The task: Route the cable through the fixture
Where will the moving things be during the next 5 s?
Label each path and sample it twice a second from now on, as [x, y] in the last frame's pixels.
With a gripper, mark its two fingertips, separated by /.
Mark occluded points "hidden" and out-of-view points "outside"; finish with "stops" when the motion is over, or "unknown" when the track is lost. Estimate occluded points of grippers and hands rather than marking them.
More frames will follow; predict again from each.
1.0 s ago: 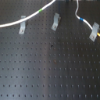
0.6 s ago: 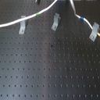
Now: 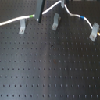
white cable with colored bands: [47, 11] [47, 10] [48, 9] [48, 8] [48, 5] [48, 6] [48, 7] [48, 7] [49, 9] [49, 10] [49, 10]
robot gripper: [63, 7]/[62, 5] [60, 9]/[60, 7] [57, 10]/[57, 8] [56, 10]/[55, 8] [51, 10]/[51, 8] [51, 11]/[51, 9] [51, 12]/[51, 10] [51, 13]/[50, 10] [52, 14]/[51, 12] [53, 15]/[52, 13] [52, 15]/[52, 13]

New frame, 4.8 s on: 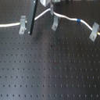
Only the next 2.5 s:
white cable with colored bands: [49, 10] [49, 10] [49, 10] [49, 11] [49, 13] [49, 15]
robot gripper: [52, 15]/[52, 13] [52, 15]/[52, 13] [52, 15]/[52, 13] [52, 16]/[52, 14] [52, 18]/[51, 16] [51, 20]/[51, 18]

